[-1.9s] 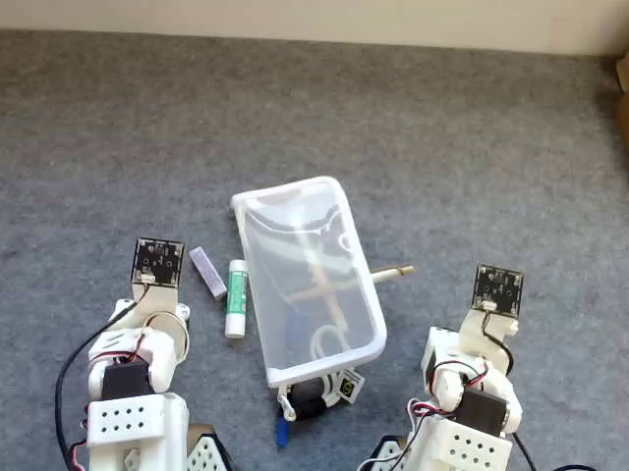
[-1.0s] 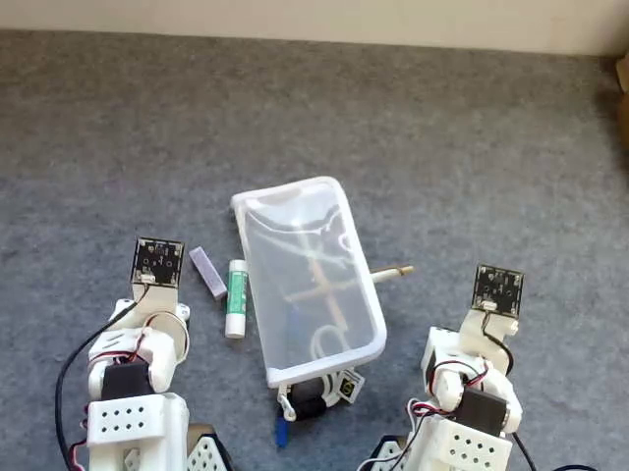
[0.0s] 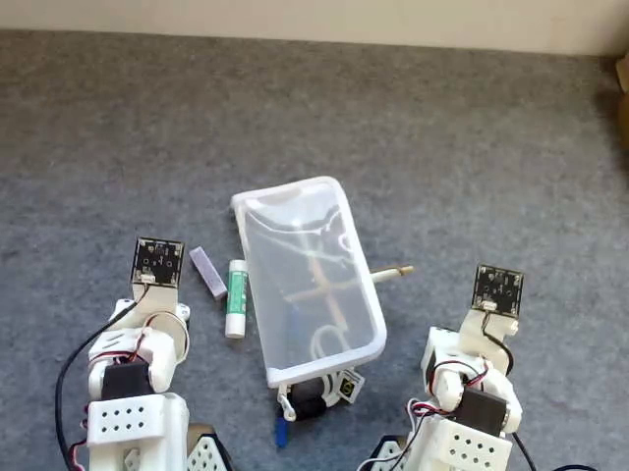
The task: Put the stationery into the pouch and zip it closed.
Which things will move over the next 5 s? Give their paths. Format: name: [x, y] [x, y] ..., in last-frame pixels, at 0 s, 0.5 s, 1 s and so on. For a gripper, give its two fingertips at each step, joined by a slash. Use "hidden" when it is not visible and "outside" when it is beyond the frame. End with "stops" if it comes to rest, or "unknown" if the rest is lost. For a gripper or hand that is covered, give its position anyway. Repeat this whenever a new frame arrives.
translucent white zipper pouch: [308, 280] [308, 280] [308, 280] [308, 280] [308, 280] [308, 280] [308, 280] [302, 270] [304, 243] [313, 216] [313, 216]
left gripper: [167, 299]/[159, 298] [167, 299]/[159, 298] [167, 299]/[159, 298] [167, 299]/[159, 298] [167, 299]/[159, 298] [166, 295]/[158, 294] [165, 293]/[157, 292] [165, 293]/[157, 292] [162, 293]/[154, 292] [158, 293]/[150, 292] [153, 293]/[145, 293]
right gripper: [456, 331]/[465, 333] [456, 331]/[465, 333] [456, 331]/[465, 333] [457, 324]/[466, 326] [459, 307]/[469, 309] [444, 310]/[457, 311] [381, 312]/[397, 307] [347, 305]/[363, 297] [329, 284]/[345, 276] [316, 260]/[333, 250] [302, 262]/[323, 249]

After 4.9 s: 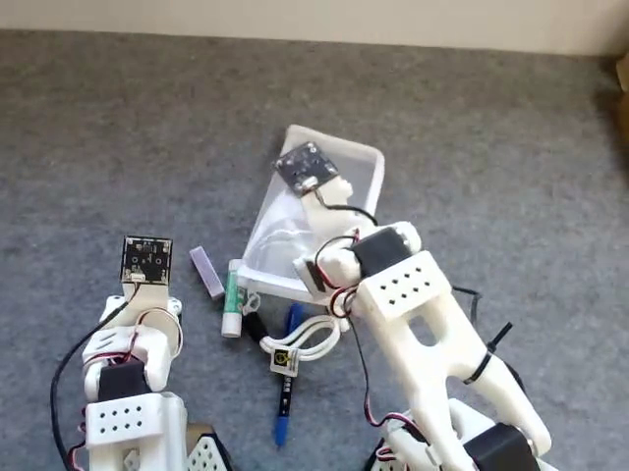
translucent white zipper pouch: [313, 216] [313, 216] [313, 216] [313, 216] [313, 216] [319, 213] [326, 208] [333, 205] [334, 203] stops
left gripper: [158, 293]/[150, 292] [130, 293]/[122, 294] [130, 293]/[122, 294] [130, 293]/[122, 294] [130, 293]/[122, 294] [135, 288]/[127, 288] [143, 280]/[134, 281] [157, 273]/[144, 273] [202, 266]/[169, 262] [247, 259]/[194, 251] [261, 255]/[201, 250]
right gripper: [313, 250]/[334, 238] [255, 310]/[276, 290] [249, 342]/[275, 315] [252, 339]/[273, 317] [254, 330]/[266, 319] [262, 314]/[273, 305] [272, 295]/[283, 287] [281, 279]/[292, 271] [288, 271]/[299, 264] [295, 264]/[305, 257] [296, 263]/[307, 256]

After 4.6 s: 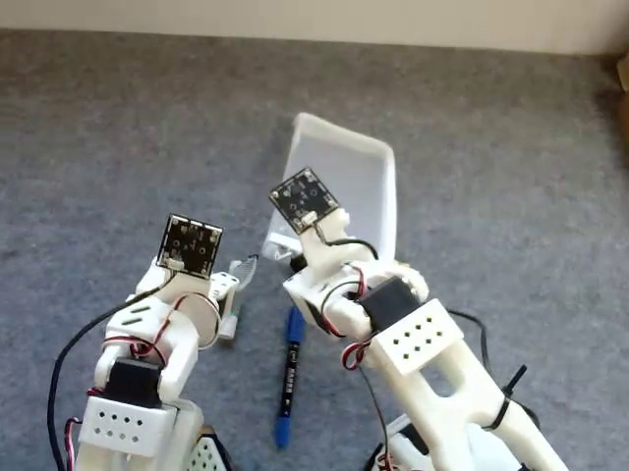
translucent white zipper pouch: [336, 200] [337, 200] [338, 200] [339, 200] [336, 204] [329, 208] [316, 208] [309, 209] [303, 209] [307, 210] [310, 211]
left gripper: [255, 257]/[199, 249] [262, 255]/[201, 251] [269, 252]/[204, 252] [275, 250]/[207, 253] [276, 256]/[211, 254] [270, 261]/[221, 255] [248, 254]/[232, 253] [240, 252]/[228, 251] [234, 250]/[225, 249] [234, 249]/[225, 248] [241, 251]/[223, 248]
right gripper: [296, 262]/[307, 255] [296, 263]/[307, 256] [296, 263]/[307, 256] [297, 264]/[308, 257] [296, 281]/[307, 274] [296, 293]/[307, 286] [304, 298]/[315, 290] [324, 294]/[335, 287] [345, 288]/[356, 282] [360, 284]/[372, 280] [376, 283]/[388, 279]

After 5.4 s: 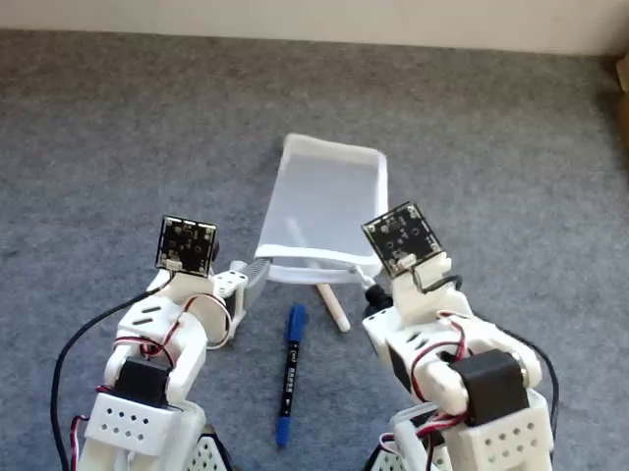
translucent white zipper pouch: [323, 213] [324, 223] [307, 232] [255, 224] [212, 224] [197, 230] [194, 228] [189, 229] stops
beige pen: [346, 259] [346, 259] [346, 259] [346, 259] [346, 259] [346, 259] [346, 259] [346, 259] hidden hidden [342, 272]
left gripper: [269, 259]/[215, 245] [257, 260]/[220, 245] [236, 252]/[217, 245] [185, 236]/[174, 236] [145, 238]/[135, 239] [130, 241]/[120, 243] [125, 234]/[115, 236] [119, 235]/[109, 236] stops
right gripper: [371, 295]/[383, 290] [371, 304]/[383, 299] [366, 319]/[379, 312] [376, 318]/[405, 300] [379, 301]/[417, 280] [364, 285]/[402, 267] [336, 274]/[370, 255] [307, 269]/[336, 245] [303, 271]/[325, 248] [309, 264]/[322, 250] [321, 253]/[330, 246]

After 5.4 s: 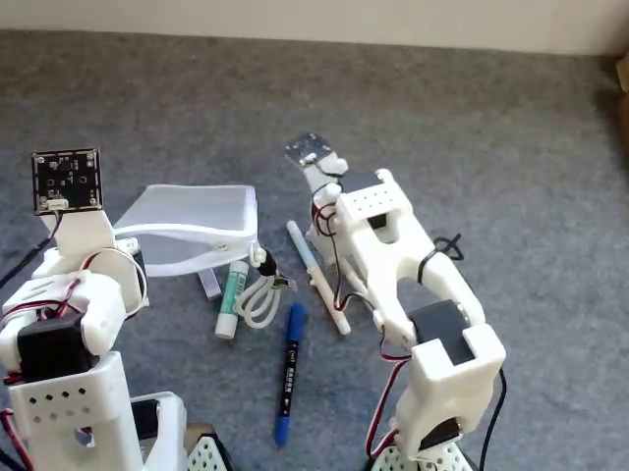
beige pen: [349, 272] [358, 263] [367, 255] [362, 251] [342, 250] [275, 257] [220, 266] [181, 243] [176, 241] [171, 240] [163, 239]
right gripper: [330, 248]/[340, 242] [340, 235]/[350, 229] [349, 222]/[361, 217] [346, 218]/[361, 214] [329, 222]/[347, 218] [269, 244]/[290, 233] [214, 266]/[240, 246] [170, 247]/[189, 228] [180, 258]/[200, 233] [190, 270]/[211, 238] [207, 278]/[230, 242]

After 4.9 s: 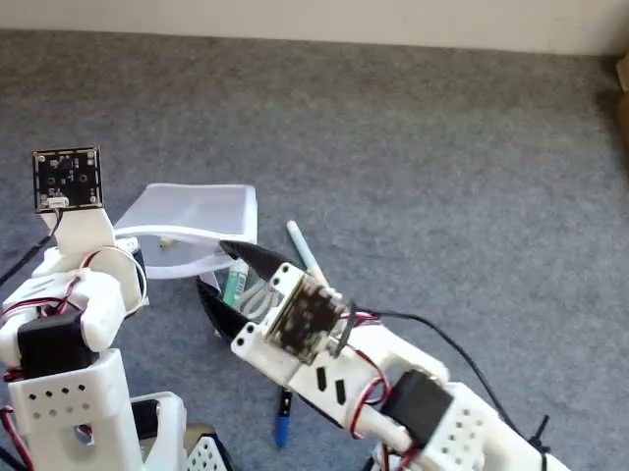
translucent white zipper pouch: [189, 229] [167, 230] [148, 232] stops
beige pen: [167, 238] [147, 241] [131, 244] stops
pastel blue and pink pen: [318, 278] hidden hidden [318, 278] [318, 278] [318, 278] [319, 278] [323, 277] [324, 279] [324, 289] [316, 297]
left gripper: [120, 234]/[110, 235] [96, 238]/[87, 240] [77, 241]/[67, 244] stops
right gripper: [198, 280]/[220, 242] [245, 270]/[271, 241] [284, 262]/[312, 241] [286, 256]/[313, 236] [289, 251]/[315, 233] [294, 250]/[317, 235] [298, 249]/[313, 240] [302, 246]/[313, 240] [300, 242]/[311, 236] [294, 243]/[306, 236] [285, 255]/[302, 244]

